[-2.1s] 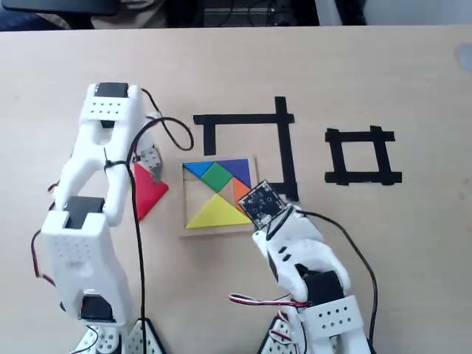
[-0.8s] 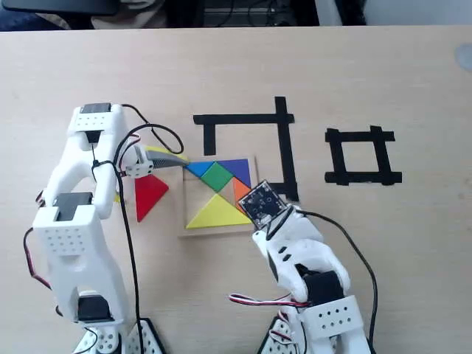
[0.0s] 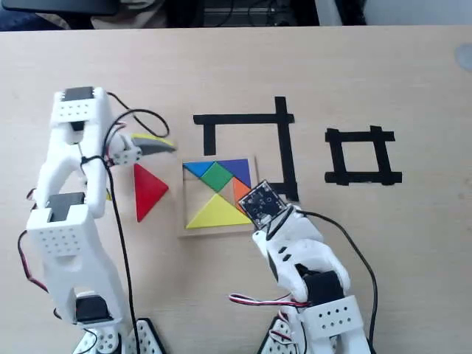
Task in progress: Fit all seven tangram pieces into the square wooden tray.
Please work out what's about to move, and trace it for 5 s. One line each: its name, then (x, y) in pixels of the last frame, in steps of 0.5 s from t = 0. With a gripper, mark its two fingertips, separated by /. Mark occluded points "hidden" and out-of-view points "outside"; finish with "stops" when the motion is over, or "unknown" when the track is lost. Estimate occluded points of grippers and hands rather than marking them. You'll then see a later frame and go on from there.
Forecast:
red triangle piece: (148, 191) (148, 191) (148, 191) (148, 191) (148, 191) (148, 191) (149, 190) (149, 190) (148, 190) (142, 191) (138, 192)
left gripper: (177, 149)/(111, 200) (167, 159)/(105, 201) (145, 182)/(94, 218) (152, 184)/(98, 211) (165, 174)/(110, 194) (156, 174)/(107, 191) (179, 183)/(132, 196) (176, 183)/(131, 197) (169, 183)/(125, 197) (165, 188)/(120, 196) (160, 191)/(116, 195)

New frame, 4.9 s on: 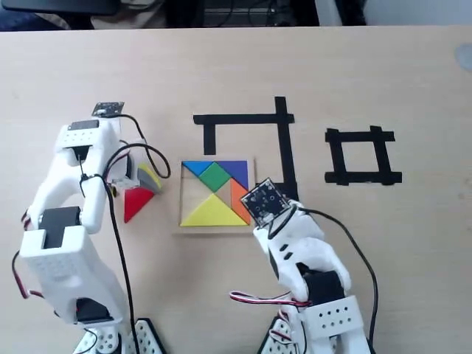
red triangle piece: (138, 192) (138, 192) (138, 192) (138, 192) (135, 192) (133, 193) (131, 194) (129, 195) (129, 195) (128, 195) (124, 197)
left gripper: (161, 192)/(117, 196) (164, 191)/(119, 194) (164, 188)/(120, 191) (164, 189)/(120, 191) (159, 190)/(119, 191) (159, 193)/(118, 192) (158, 196)/(117, 193) (158, 198)/(115, 194) (158, 199)/(111, 195) (152, 202)/(108, 194) (148, 208)/(105, 195)

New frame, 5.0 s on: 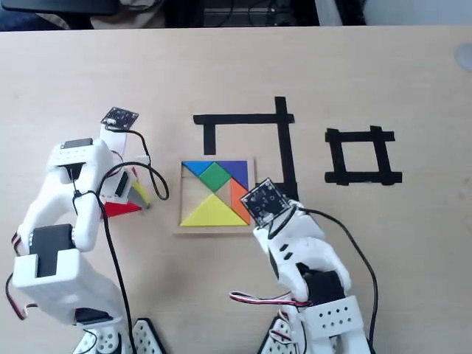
red triangle piece: (124, 197) (123, 197) (122, 198) (122, 198) (119, 196) (116, 193) (115, 190) (114, 187) (112, 185) stops
left gripper: (148, 208)/(105, 195) (148, 213)/(103, 197) (147, 218)/(101, 199) (145, 216)/(99, 197) (137, 214)/(99, 194) (133, 211)/(99, 192) (133, 207)/(100, 188) (131, 201)/(101, 185) (127, 193)/(101, 182) (120, 184)/(98, 177) (115, 178)/(90, 173)

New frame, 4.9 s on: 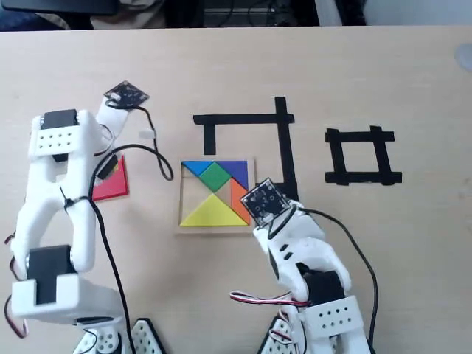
red triangle piece: (111, 184) (111, 184) (112, 184) (113, 184) (114, 185) (113, 185) (112, 185) (111, 184) (111, 184) (111, 184) (123, 194)
left gripper: (111, 176)/(91, 170) (131, 189)/(86, 184) (131, 190)/(88, 186) (131, 192)/(91, 187) (131, 195)/(97, 186) (119, 184)/(100, 179) (112, 176)/(99, 175) outside outside outside outside
right gripper: (265, 206)/(259, 210) (265, 206)/(259, 210) (265, 206)/(259, 210) (265, 206)/(259, 210) (265, 206)/(259, 210) (265, 206)/(259, 210) (262, 185)/(255, 190) (223, 174)/(216, 180) (176, 166)/(169, 174) (137, 171)/(127, 187) (137, 179)/(126, 197)

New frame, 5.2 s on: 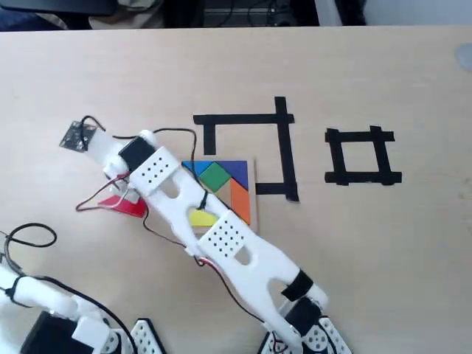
red triangle piece: (129, 198) (129, 198) (133, 201) (137, 200) (141, 200) (145, 199) (150, 197) (154, 195) (162, 194) (167, 194) (177, 218)
wooden tray with tangram pieces: (215, 195) (215, 195) (215, 195) (215, 195) (215, 195) (215, 195) (215, 195) (215, 195) (224, 197) (229, 197) (246, 199)
right gripper: (141, 181)/(129, 200) (141, 172)/(135, 192) (128, 190)/(127, 223) (131, 190)/(132, 223) (134, 190)/(137, 223) (139, 189)/(144, 221) (146, 187)/(152, 216) (153, 185)/(161, 211) (159, 184)/(166, 210) (161, 184)/(165, 209) (165, 186)/(170, 209)

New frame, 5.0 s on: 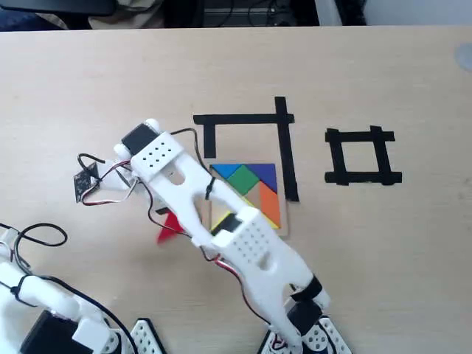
red triangle piece: (177, 218) (177, 228) (177, 234) stops
left gripper: outside outside (43, 245)/(34, 248) (76, 228)/(66, 230) (111, 219)/(101, 219) (131, 215)/(121, 212) (131, 177)/(123, 172) (129, 171)/(121, 167) (127, 176)/(120, 174) (126, 180)/(120, 180) (145, 195)/(139, 195)
right gripper: (165, 186)/(170, 209) (185, 190)/(187, 213) (204, 206)/(201, 226) (223, 231)/(215, 246) (237, 238)/(230, 251) (253, 215)/(243, 224) (260, 207)/(249, 215) stops

